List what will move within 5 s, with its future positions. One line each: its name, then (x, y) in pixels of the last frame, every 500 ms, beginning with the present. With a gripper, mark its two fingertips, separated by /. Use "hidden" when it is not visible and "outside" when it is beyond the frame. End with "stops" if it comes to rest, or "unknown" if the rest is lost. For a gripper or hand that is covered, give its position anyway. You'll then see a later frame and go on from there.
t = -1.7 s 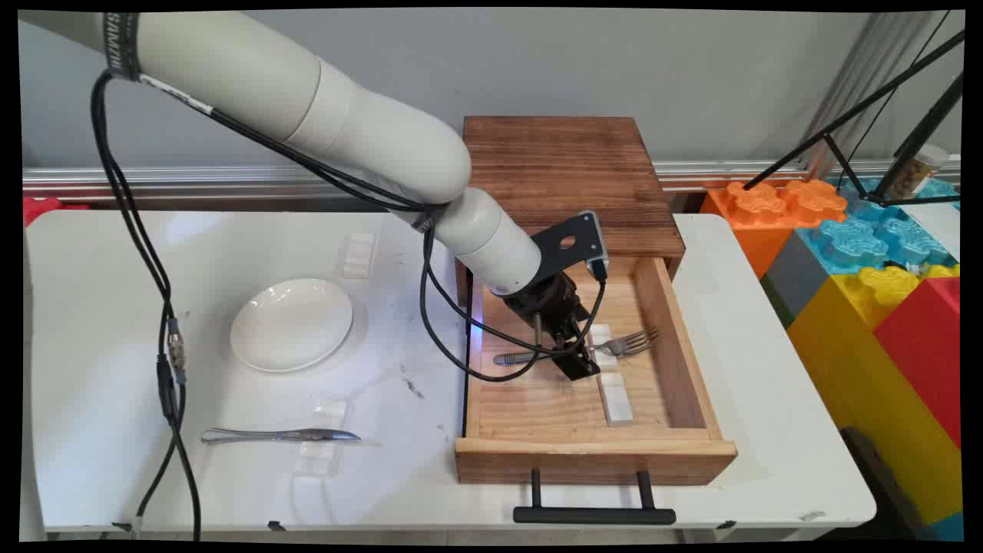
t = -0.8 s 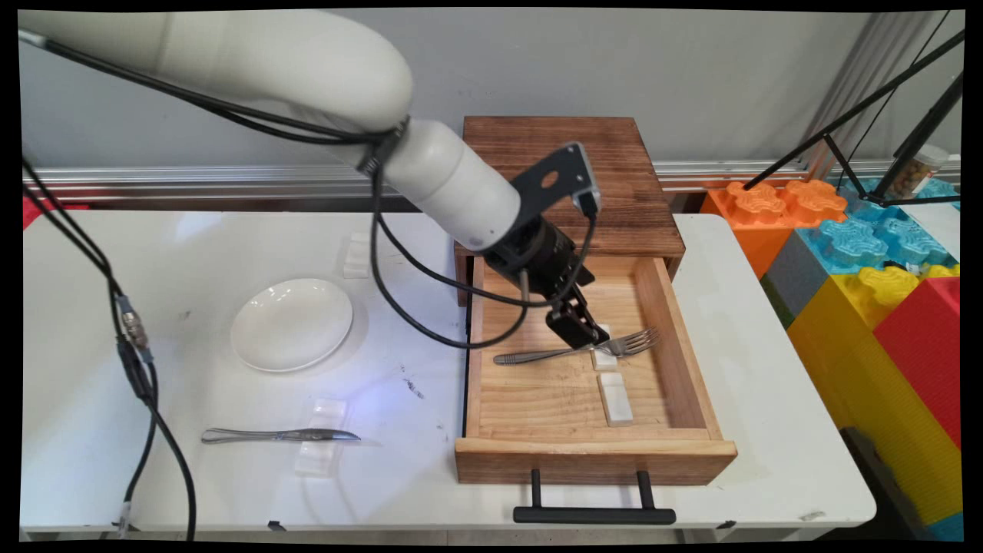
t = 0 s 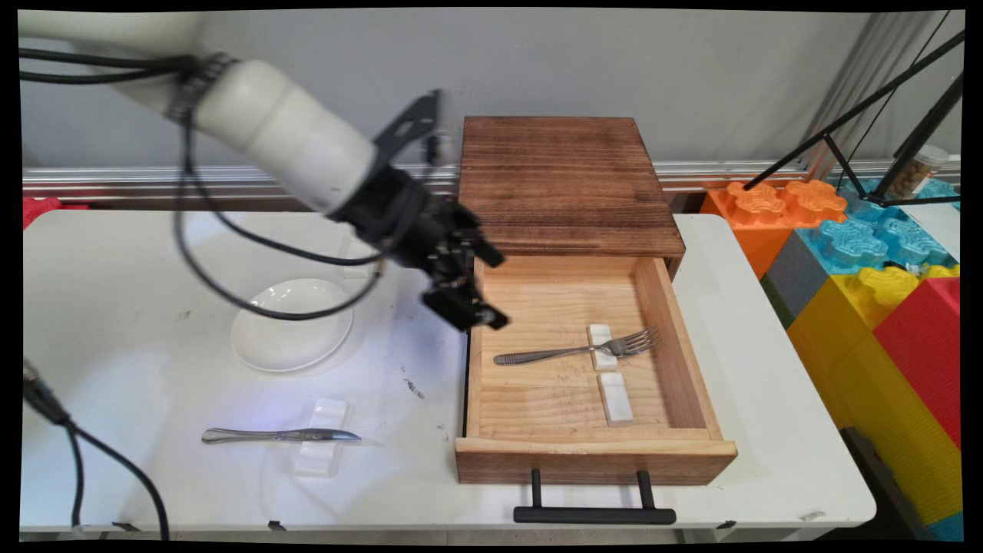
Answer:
black robot gripper: (502, 323)/(498, 260) (386, 334)/(399, 273) (288, 347)/(315, 287) (256, 365)/(284, 305) (254, 389)/(282, 330) (255, 421)/(286, 362) (255, 449)/(287, 389) (257, 459)/(288, 399) (261, 464)/(291, 403) (273, 458)/(294, 413) (282, 445)/(290, 426)

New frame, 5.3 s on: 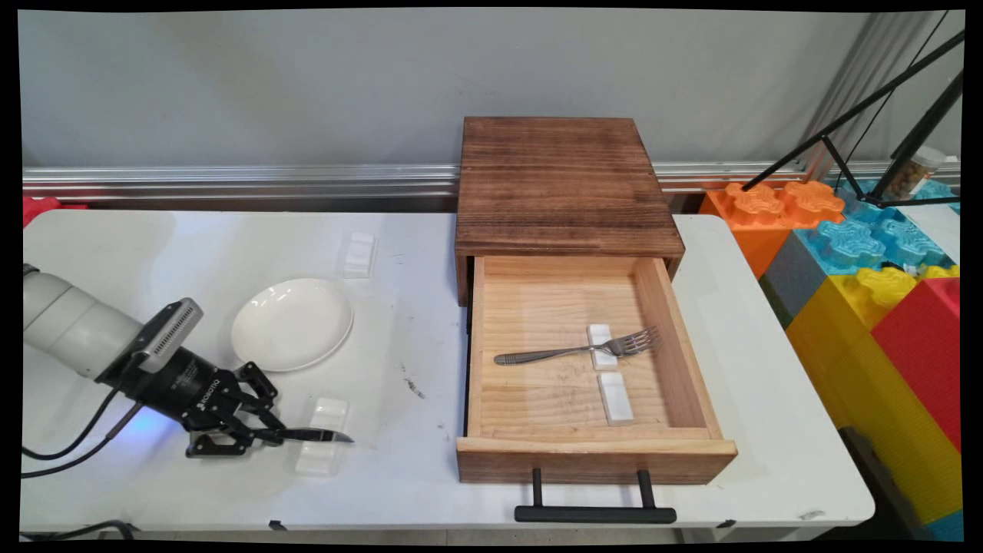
silver table knife: (275, 433) (269, 427) (263, 421) (259, 411) (269, 395) (290, 375) (328, 353) (376, 333) (426, 318) (487, 309) (532, 314)
black robot gripper: (280, 439)/(284, 430) (274, 434)/(279, 424) (269, 429)/(273, 418) (266, 418)/(271, 408) (272, 404)/(278, 392) (290, 385)/(296, 372) (326, 363)/(331, 350) (373, 344)/(376, 330) (424, 330)/(426, 315) (487, 321)/(487, 306) (534, 325)/(533, 311)

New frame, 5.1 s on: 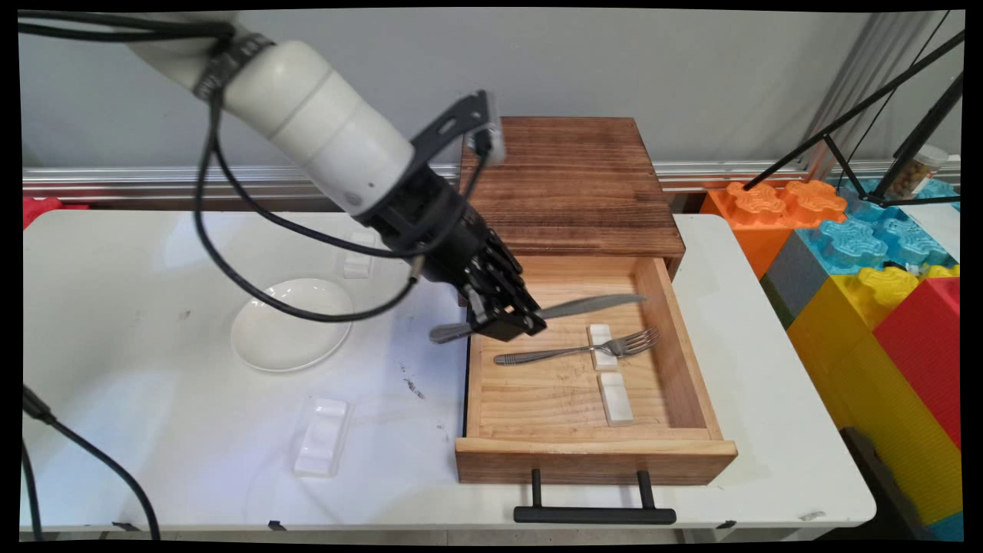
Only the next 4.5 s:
silver table knife: (538, 315) (563, 327) (580, 341) (585, 356) (589, 369) (591, 377) (594, 384) (595, 390) (598, 394) (601, 396)
black robot gripper: (541, 326)/(539, 312) (564, 338)/(562, 324) (580, 352)/(579, 338) (586, 366)/(585, 353) (591, 378)/(589, 365) (594, 386)/(592, 373) (595, 392)/(594, 379) (597, 398)/(595, 385) stops

